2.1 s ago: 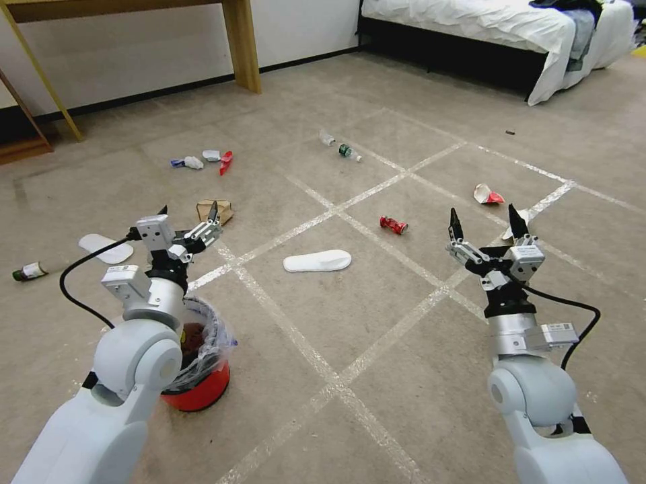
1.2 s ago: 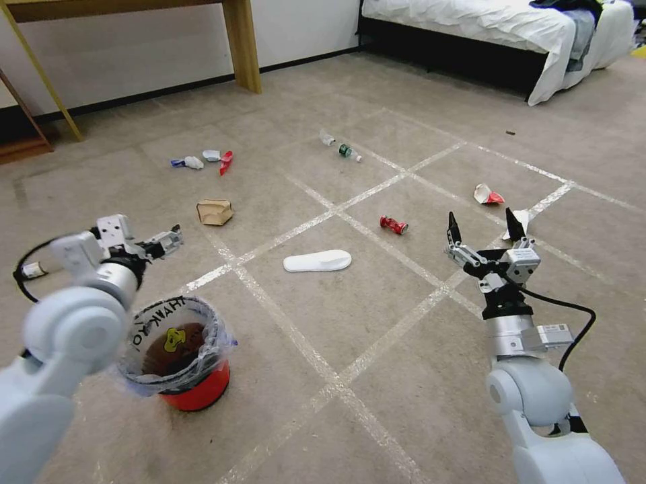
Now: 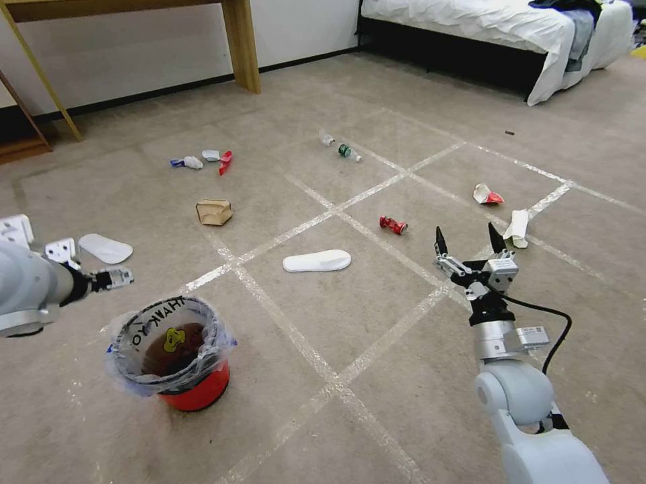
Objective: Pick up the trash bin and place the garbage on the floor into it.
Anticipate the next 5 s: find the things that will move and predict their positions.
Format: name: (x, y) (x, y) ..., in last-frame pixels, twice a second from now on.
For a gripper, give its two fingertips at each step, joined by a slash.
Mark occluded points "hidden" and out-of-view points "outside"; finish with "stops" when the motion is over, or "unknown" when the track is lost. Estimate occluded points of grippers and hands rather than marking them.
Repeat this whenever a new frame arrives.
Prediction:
red trash bin with plastic liner: (175, 353) (175, 353) (175, 353) (175, 353) (175, 353) (177, 352) (184, 346) (194, 335) (205, 325) (197, 307) (191, 299)
robot's left gripper: (78, 297)/(133, 280) (85, 321)/(137, 302) (86, 335)/(136, 315) (97, 356)/(143, 334) (110, 353)/(153, 332) (117, 356)/(151, 338) (135, 356)/(146, 350) (151, 358)/(151, 358) (169, 347)/(169, 347) (153, 318)/(153, 317) (144, 312)/(144, 312)
robot's right gripper: (492, 226)/(440, 229) (487, 230)/(436, 233) (483, 234)/(433, 236) (478, 234)/(429, 237) (475, 233)/(427, 235) (476, 233)/(427, 235) (479, 235)/(430, 236) (481, 240)/(431, 241) (484, 240)/(434, 241) (490, 240)/(441, 238) (501, 242)/(448, 240)

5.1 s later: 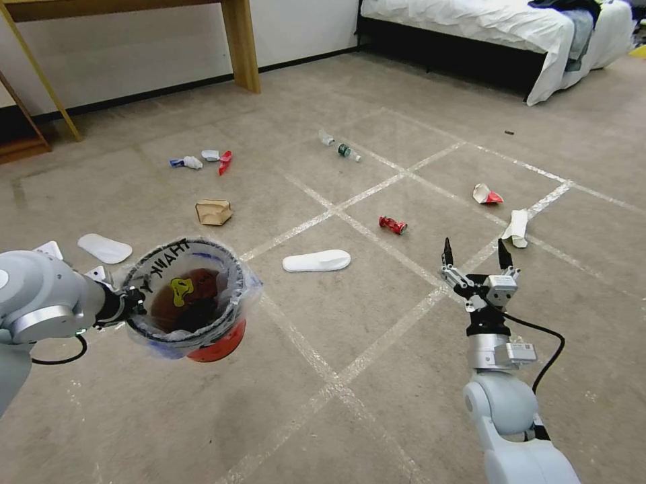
white slipper: (317, 261) (317, 261) (317, 263) (317, 269) (316, 281) (317, 299) (318, 324) (319, 351) (321, 384) (322, 421) (323, 450)
robot's right gripper: (502, 243)/(449, 241) (497, 248)/(444, 247) (489, 250)/(437, 250) (483, 250)/(432, 251) (480, 249)/(429, 250) (477, 250)/(427, 252) (475, 250)/(425, 253) (474, 250)/(425, 253) (476, 251)/(426, 253) (476, 252)/(426, 254) (470, 248)/(420, 254)

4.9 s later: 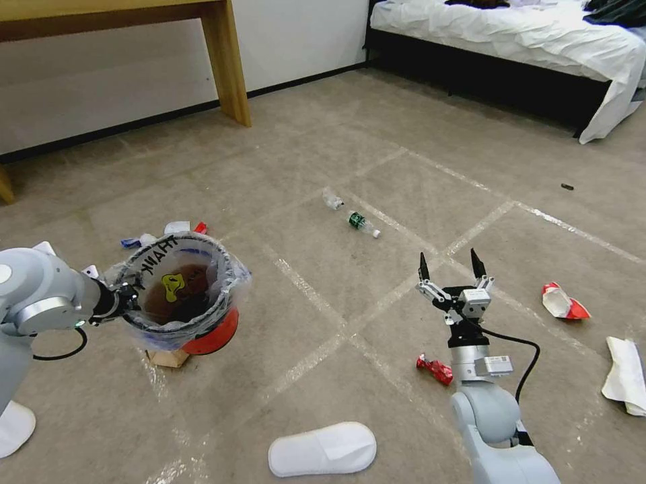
red trash bin with plastic liner: (181, 292) (183, 294) (187, 294) (191, 294) (195, 295) (190, 304) (190, 306) (191, 309) (191, 311) (194, 311) (198, 313)
robot's left gripper: (139, 309)/(140, 309) (141, 310)/(141, 309) (141, 309)/(141, 309) (149, 308)/(149, 308) (154, 310)/(154, 310) (148, 317)/(148, 317) (146, 321)/(147, 321) (149, 321)/(149, 321) (150, 323)/(150, 323) (153, 325)/(153, 325) (157, 326)/(157, 326)
robot's right gripper: (473, 252)/(423, 255) (458, 240)/(411, 262) (425, 247)/(392, 283) (413, 288)/(404, 337) (401, 334)/(405, 386) (355, 344)/(360, 395) (346, 366)/(351, 415) (372, 409)/(380, 464) (388, 402)/(395, 455) (394, 398)/(400, 448) (397, 400)/(404, 447)

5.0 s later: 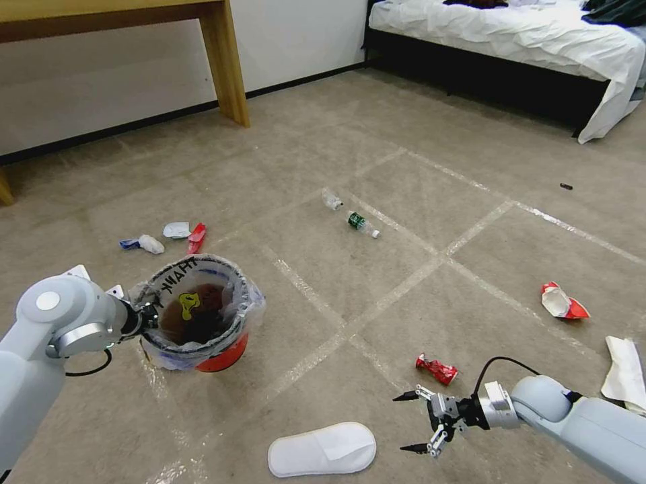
red trash bin with plastic liner: (198, 313) (200, 314) (201, 315) (203, 316) (204, 318) (206, 319) (206, 319) (208, 319) stops
robot's left gripper: (157, 326)/(157, 326) (159, 327)/(160, 327) (160, 328)/(160, 327) (162, 329)/(162, 329) (163, 331)/(163, 331) (164, 332)/(165, 332) (164, 332)/(165, 332) (167, 332)/(168, 332) stops
robot's right gripper: (397, 400)/(404, 447) (394, 392)/(400, 437) (372, 390)/(378, 433) (368, 401)/(375, 443) (371, 402)/(379, 443) (368, 398)/(376, 439) (363, 400)/(372, 440) (358, 401)/(368, 441) (358, 401)/(367, 439) (354, 395)/(364, 433) (347, 388)/(357, 425)

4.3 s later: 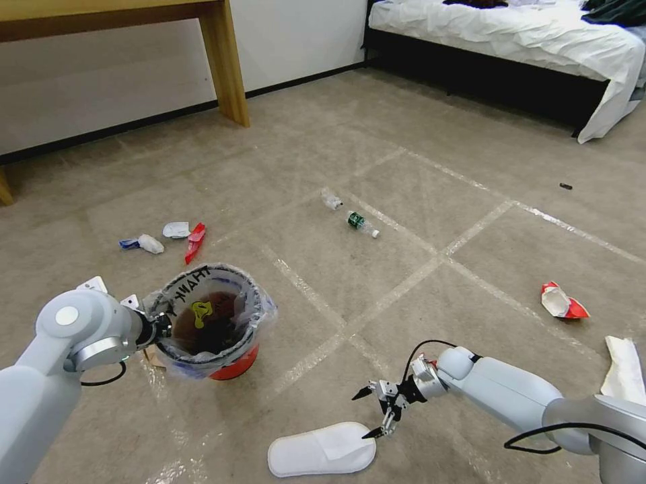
robot's left gripper: (170, 335)/(170, 335) (170, 333)/(170, 333) (171, 332)/(171, 332) (172, 333)/(173, 333) (172, 333)/(172, 333) (173, 334)/(173, 334) (174, 334)/(174, 334) (180, 335)/(180, 335) stops
robot's right gripper: (355, 397)/(365, 435) (350, 390)/(360, 427) (340, 389)/(351, 426) (335, 396)/(345, 434) (331, 407)/(342, 447) (331, 415)/(342, 456) (336, 417)/(346, 457) (338, 413)/(348, 453) (337, 413)/(346, 452) (329, 416)/(339, 455) (323, 422)/(333, 462)

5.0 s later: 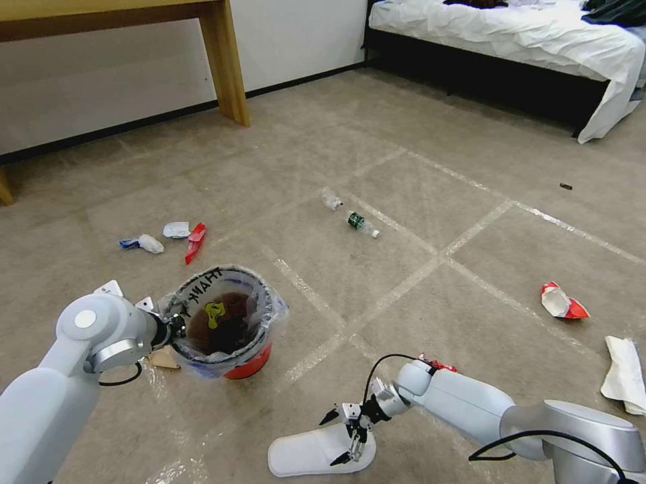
red trash bin with plastic liner: (223, 322) (224, 322) (225, 323) (227, 322) (228, 320) (229, 319) (231, 320) (233, 321) (235, 318) stops
white slipper: (323, 450) (323, 450) (323, 451) (323, 451) (324, 453) (321, 436) (342, 369) (370, 290) (308, 229) (246, 167) (197, 153)
robot's left gripper: (185, 335)/(185, 335) (187, 336)/(187, 336) (187, 337)/(187, 337) (188, 336)/(188, 335) (188, 333)/(188, 333) (190, 332)/(191, 331) (192, 332)/(193, 332) (194, 333)/(195, 333) (187, 329)/(188, 329) (197, 329)/(197, 328) (200, 328)/(200, 328)
robot's right gripper: (323, 422)/(333, 462) (325, 425)/(335, 465) (325, 427)/(335, 467) (327, 427)/(333, 457) (329, 434)/(330, 442) (328, 418)/(328, 418) (346, 348)/(346, 348) (390, 272)/(390, 272) (395, 184)/(395, 185) (309, 136)/(309, 136) (208, 164)/(208, 164)

